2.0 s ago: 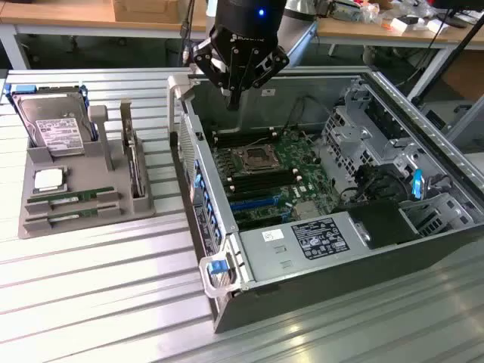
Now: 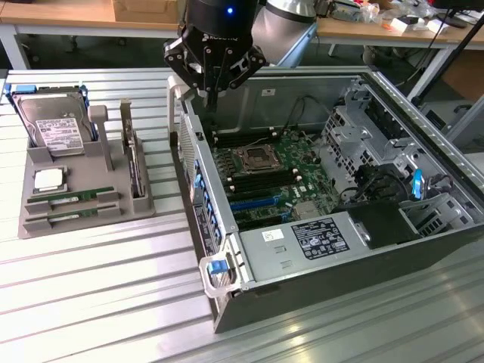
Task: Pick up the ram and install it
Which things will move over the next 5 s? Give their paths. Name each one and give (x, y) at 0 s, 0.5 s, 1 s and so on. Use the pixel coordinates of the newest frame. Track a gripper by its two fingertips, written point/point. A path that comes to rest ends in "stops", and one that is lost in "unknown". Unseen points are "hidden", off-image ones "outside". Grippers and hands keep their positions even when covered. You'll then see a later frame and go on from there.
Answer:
gripper: (212, 110)/(212, 110) (208, 110)/(207, 110) (201, 110)/(201, 110) (197, 110)/(196, 110) (193, 111)/(193, 111) (189, 111)/(189, 111) (186, 111)/(185, 111) (180, 111)/(179, 111) (175, 112)/(175, 112) (171, 112)/(170, 112) (165, 112)/(165, 112)

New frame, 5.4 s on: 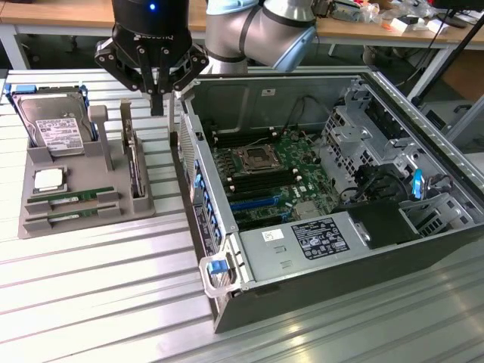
gripper: (160, 113)/(160, 113) (153, 113)/(153, 113) (147, 113)/(147, 113) (141, 114)/(141, 114) (134, 114)/(133, 114) (127, 115)/(126, 115) (121, 115)/(121, 115) (113, 115)/(112, 116) (107, 116)/(106, 116) (96, 117)/(95, 117) (95, 117)/(95, 117)

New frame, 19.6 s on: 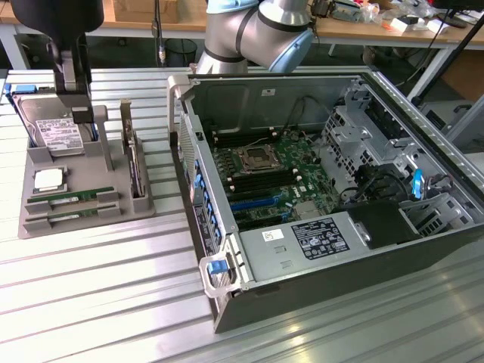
gripper: (84, 119)/(84, 119) (84, 119)/(84, 119) (84, 120)/(84, 120) (85, 121)/(85, 121) (85, 121)/(85, 121) (86, 114)/(84, 128) (87, 117)/(85, 131) (88, 121)/(86, 135) (89, 124)/(87, 137) (89, 127)/(88, 140) (90, 131)/(89, 144)

